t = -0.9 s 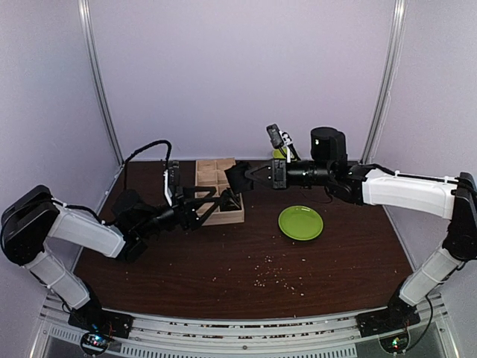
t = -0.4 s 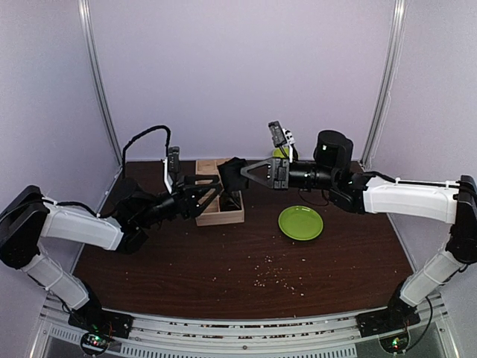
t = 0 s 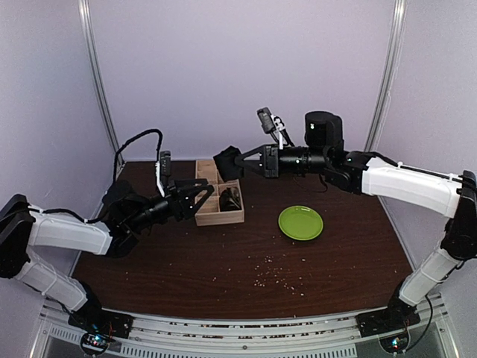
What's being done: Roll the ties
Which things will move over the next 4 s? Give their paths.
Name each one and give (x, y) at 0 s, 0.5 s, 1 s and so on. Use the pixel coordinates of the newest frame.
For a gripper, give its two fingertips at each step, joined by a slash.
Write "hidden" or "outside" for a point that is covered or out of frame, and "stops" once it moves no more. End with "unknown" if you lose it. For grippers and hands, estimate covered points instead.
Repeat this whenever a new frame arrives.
rolled black tie: (228, 163) (201, 184) (207, 196) hidden hidden hidden (207, 206) (207, 206) hidden
left gripper: (207, 181)/(213, 188) (181, 186)/(184, 188) (172, 193)/(176, 195) (166, 196)/(170, 198) (164, 196)/(168, 198) (164, 198)/(168, 200) (164, 191)/(167, 194) (170, 170)/(173, 175) (215, 195)/(214, 209)
right gripper: (234, 161)/(236, 158) (202, 185)/(207, 179) (207, 199)/(209, 193) (209, 208)/(209, 203) (209, 212)/(209, 207) (207, 211)/(208, 206) (202, 199)/(207, 194) (224, 159)/(240, 172) (285, 193)/(297, 214)

